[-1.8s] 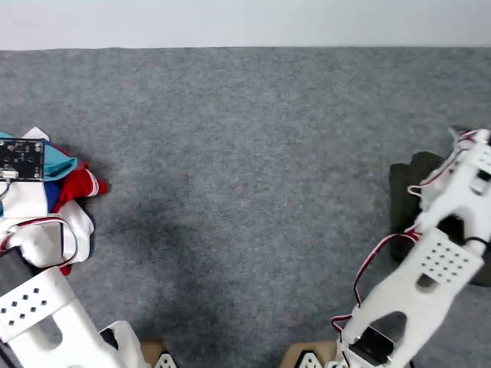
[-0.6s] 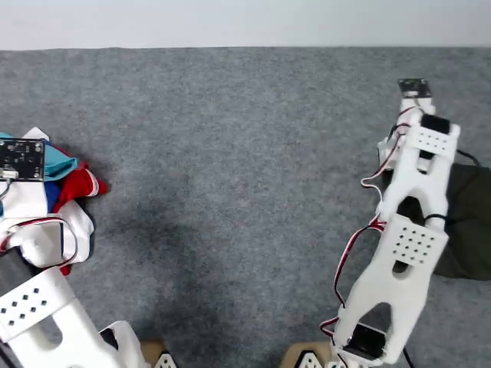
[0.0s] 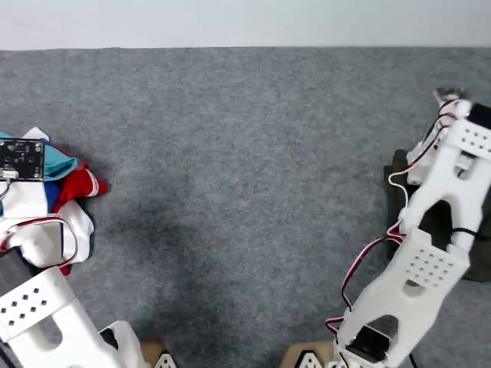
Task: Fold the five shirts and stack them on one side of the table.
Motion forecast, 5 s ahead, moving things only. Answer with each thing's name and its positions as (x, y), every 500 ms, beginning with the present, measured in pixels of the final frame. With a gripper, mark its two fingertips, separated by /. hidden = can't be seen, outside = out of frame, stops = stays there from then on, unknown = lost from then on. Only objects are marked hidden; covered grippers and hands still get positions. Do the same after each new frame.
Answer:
teal printed T-shirt: (27, 163) (27, 163) (27, 163) (27, 163) (27, 163) (27, 163) (27, 163) (30, 154) (45, 108) (60, 63) (157, 116)
left gripper: (51, 222)/(44, 222) (51, 222)/(44, 222) (51, 222)/(44, 222) (55, 220)/(49, 220) (54, 221)/(46, 220) (48, 217)/(35, 214) (24, 197)/(2, 186) (25, 169)/(5, 157) (37, 105)/(23, 97) (49, 40)/(41, 37) (100, 68)/(92, 64)
right gripper: (413, 190)/(420, 188) (413, 235)/(420, 234) (423, 218)/(431, 216) (461, 238)/(469, 237) (439, 223)/(447, 221) (416, 220)/(423, 218) (393, 263)/(400, 261) (387, 280)/(394, 277) (387, 280)/(394, 277) (387, 280)/(394, 277) (381, 277)/(389, 273)

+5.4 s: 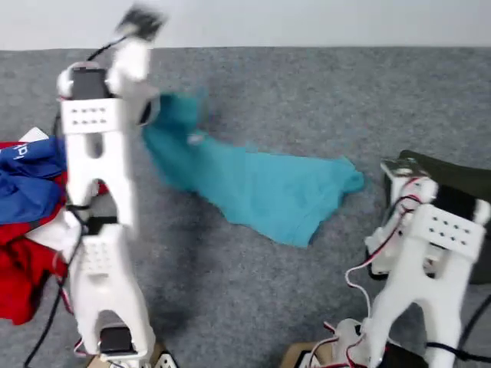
teal printed T-shirt: (250, 179) (244, 180) (238, 181) (238, 176) (238, 175) (238, 175) (238, 175) (238, 175) (236, 179) (235, 184) (235, 186)
left gripper: (149, 109)/(140, 104) outside outside outside outside outside outside outside outside (12, 203)/(5, 199) (16, 200)/(8, 195)
right gripper: (374, 274)/(384, 269) (334, 250)/(345, 244) (294, 225)/(305, 219) (293, 164)/(303, 156) (290, 163)/(300, 154) (265, 214)/(272, 205) (249, 226)/(256, 211) (247, 222)/(251, 215) (243, 232)/(247, 225) (239, 243)/(243, 235) (253, 265)/(262, 248)

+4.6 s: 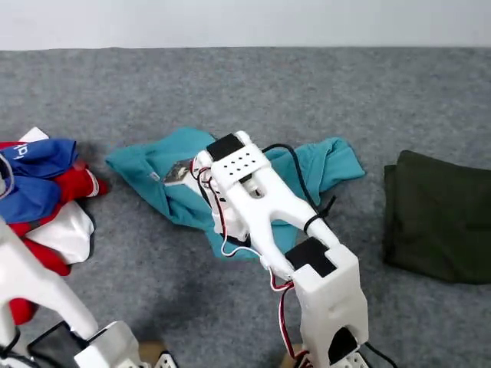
teal printed T-shirt: (235, 185) (235, 187) (235, 187) (237, 188) (239, 177) (254, 177) (254, 177) (254, 173) (254, 160) (252, 161) (250, 180)
left gripper: (12, 203)/(5, 199) (17, 199)/(8, 194) (19, 197)/(11, 192) (20, 196)/(11, 192) (28, 186)/(18, 181) (134, 186)/(120, 176) (173, 217)/(153, 202) (160, 197)/(150, 191) (131, 145)/(125, 141) (84, 109)/(76, 105) (35, 113)/(25, 107)
right gripper: (238, 245)/(242, 237) (257, 270)/(267, 250) (258, 276)/(269, 252) (266, 260)/(272, 250) (308, 195)/(315, 190) (354, 185)/(361, 179) (350, 186)/(357, 179) (352, 187)/(359, 181) (363, 161)/(371, 155) (405, 117)/(416, 110) (460, 102)/(474, 93)

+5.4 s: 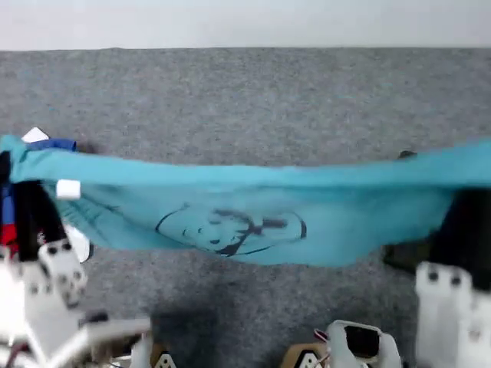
teal printed T-shirt: (250, 208) (247, 293) (250, 244) (252, 195) (250, 163) (249, 167) (249, 197) (249, 204) stops
left gripper: (18, 160)/(7, 154) (18, 236)/(5, 233) (65, 177)/(55, 174) (112, 119)/(104, 114) (120, 73)/(113, 69) (129, 92)/(123, 89) (138, 159)/(131, 156) (138, 184)/(131, 180) (145, 182)/(134, 176) (151, 181)/(137, 171) (156, 177)/(139, 165)
right gripper: (474, 174)/(488, 168) (476, 247)/(489, 241) (432, 154)/(443, 149) (389, 61)/(397, 57) (364, 27)/(372, 23) (355, 60)/(362, 54) (349, 151)/(356, 145) (340, 210)/(348, 203) (332, 197)/(343, 188) (324, 184)/(337, 172) (318, 172)/(334, 159)

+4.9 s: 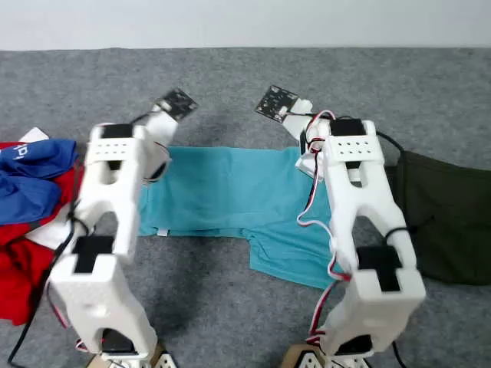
left gripper: (156, 180)/(140, 168) (153, 165)/(138, 155) (150, 165)/(137, 156) (148, 186)/(138, 179) (146, 208)/(139, 201) (134, 238)/(129, 233) (155, 226)/(151, 220) (254, 250)/(251, 240) (284, 263)/(282, 246) (289, 257)/(287, 246) (291, 254)/(290, 246)
right gripper: (317, 173)/(333, 160) (323, 165)/(336, 154) (341, 162)/(353, 154) (377, 169)/(389, 163) (414, 176)/(425, 171) (432, 184)/(443, 180) (438, 194)/(449, 190) (446, 204)/(458, 201) (444, 223)/(456, 221) stops

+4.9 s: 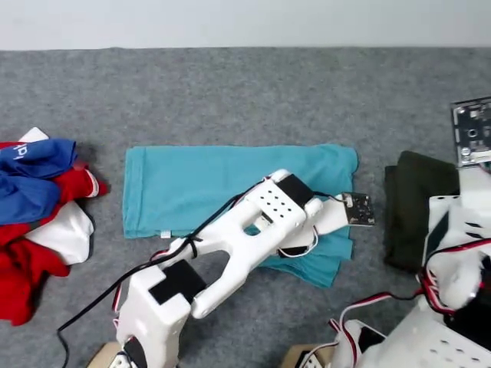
left gripper: (292, 251)/(291, 245) (285, 263)/(286, 247) (295, 264)/(297, 248) (303, 260)/(303, 250) (297, 235)/(296, 228) (289, 206)/(284, 197) (286, 190)/(277, 178) (290, 204)/(284, 195) (266, 206)/(261, 200) (275, 206)/(271, 199) (292, 266)/(295, 249)

